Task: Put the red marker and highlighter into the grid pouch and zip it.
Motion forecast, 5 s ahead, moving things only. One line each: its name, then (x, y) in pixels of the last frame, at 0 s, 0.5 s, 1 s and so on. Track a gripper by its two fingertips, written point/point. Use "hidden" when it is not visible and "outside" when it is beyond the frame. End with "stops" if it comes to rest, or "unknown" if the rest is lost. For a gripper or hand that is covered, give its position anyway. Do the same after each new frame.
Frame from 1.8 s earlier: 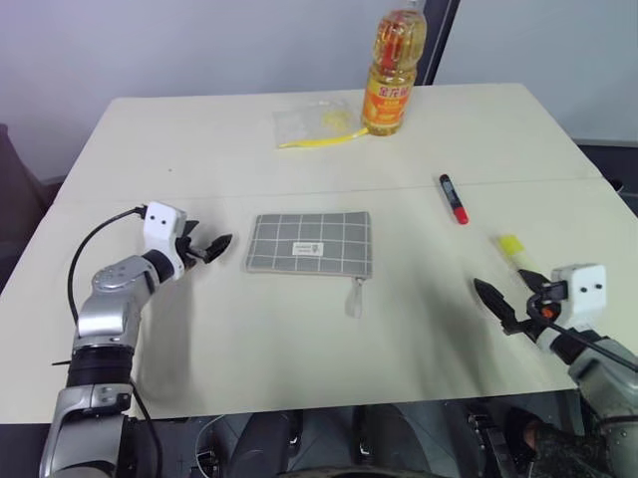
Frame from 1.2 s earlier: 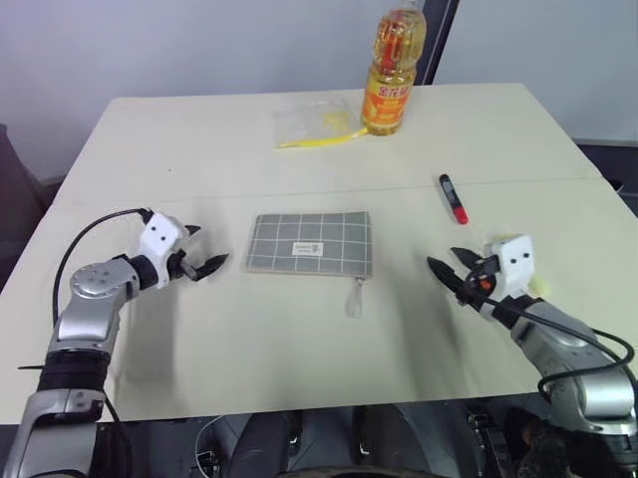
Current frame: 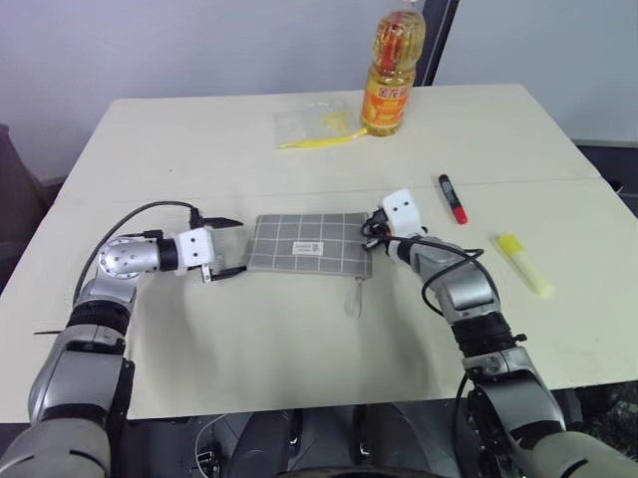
gray grid pouch: (310, 244) (302, 245) (296, 247) (300, 245) (344, 212) (357, 214) (366, 214) (378, 216) (389, 217) (386, 216) (382, 214)
left gripper: (244, 224)/(247, 268) (259, 228)/(258, 274) (266, 232)/(264, 278) (271, 258)/(267, 264) (298, 225)/(304, 231) (314, 229)/(320, 235) (325, 232)/(330, 238) (336, 234)/(341, 240) (346, 236)/(351, 242) (344, 233)/(349, 239) (342, 231)/(347, 237)
right gripper: (363, 229)/(367, 225) (355, 236)/(359, 231) (351, 240)/(355, 235) (353, 240)/(357, 235) (405, 229)/(427, 219) (391, 225)/(425, 213) (382, 227)/(405, 219) (360, 238)/(372, 232) (343, 249)/(347, 245) (402, 258)/(422, 249) (462, 267)/(497, 253)

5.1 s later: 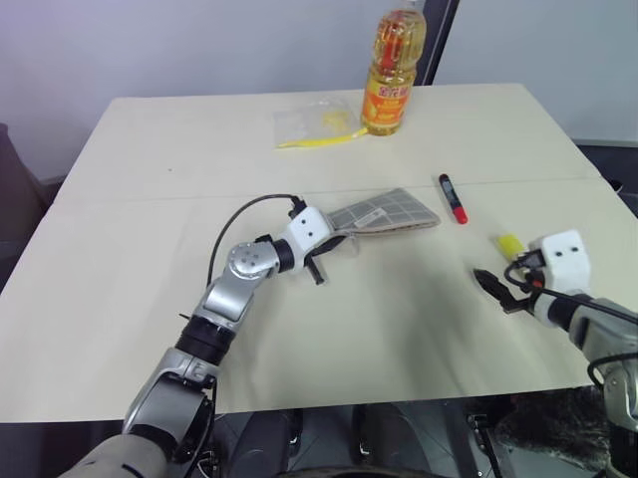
gray grid pouch: (382, 214) (384, 215) (385, 214) (386, 206) (386, 207) (383, 221) (382, 248) (386, 242) (353, 198) (348, 194) (347, 194)
yellow highlighter: (523, 264) (525, 265) (527, 265) (472, 241) (445, 240) (430, 252) (404, 271) (384, 251) (356, 202) (352, 198) (351, 198)
red and black marker: (453, 199) (453, 199) (455, 199) (455, 199) (455, 199) (455, 199) (455, 199) (455, 199) (452, 198) (453, 199) (470, 201)
left gripper: (342, 230)/(347, 236) (344, 231)/(349, 237) (345, 231)/(350, 237) (346, 223)/(351, 229) (346, 223)/(351, 229) (345, 233)/(350, 240) (348, 254)/(350, 261) (344, 247)/(347, 255) (320, 213)/(326, 219) (317, 209)/(323, 215) (316, 209)/(322, 215)
right gripper: (474, 269)/(512, 254) (503, 270)/(542, 261) (520, 275)/(534, 274) (470, 259)/(489, 253) (445, 259)/(465, 251) (432, 269)/(448, 258) (410, 285)/(416, 266) (411, 276)/(437, 237) (449, 220)/(483, 207) (449, 211)/(463, 207) (472, 218)/(482, 213)

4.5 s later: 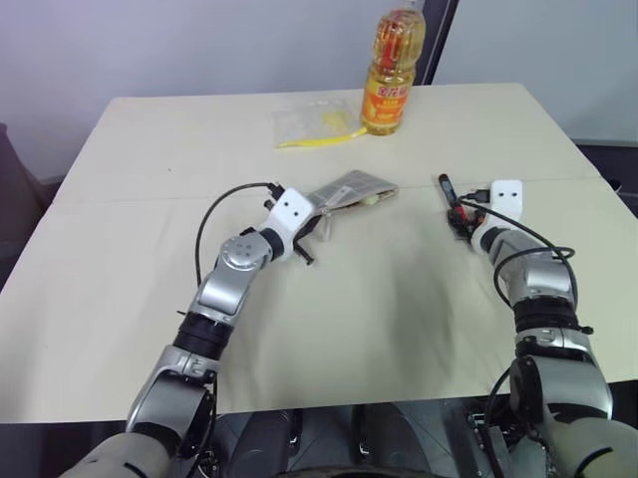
gray grid pouch: (348, 194) (347, 194) (372, 204) (378, 213) (390, 234) (395, 229) (404, 207) (401, 213) (398, 218) (385, 219) (370, 228)
yellow highlighter: (352, 198) (351, 198) (375, 208) (382, 213) hidden hidden (422, 202) hidden hidden hidden hidden
red and black marker: (453, 199) (470, 201) (424, 223) (419, 239) (411, 243) (400, 232) (404, 207) (400, 213) (397, 218) hidden hidden
left gripper: (317, 209)/(323, 215) (316, 209)/(322, 215) (335, 215)/(341, 220) (340, 218)/(346, 224) (353, 237)/(356, 244) (356, 235)/(361, 241) (362, 212)/(369, 217) (358, 214)/(365, 220) (354, 216)/(361, 222) (339, 219)/(345, 225) (318, 231)/(327, 243)
right gripper: (449, 211)/(463, 207) (472, 218)/(482, 213) (433, 244)/(443, 234) (429, 254)/(438, 243) (418, 254)/(426, 238) (395, 260)/(416, 223) (363, 260)/(394, 232) (385, 244)/(405, 225) (408, 228)/(416, 219) (473, 230)/(476, 227) (464, 245)/(479, 235)

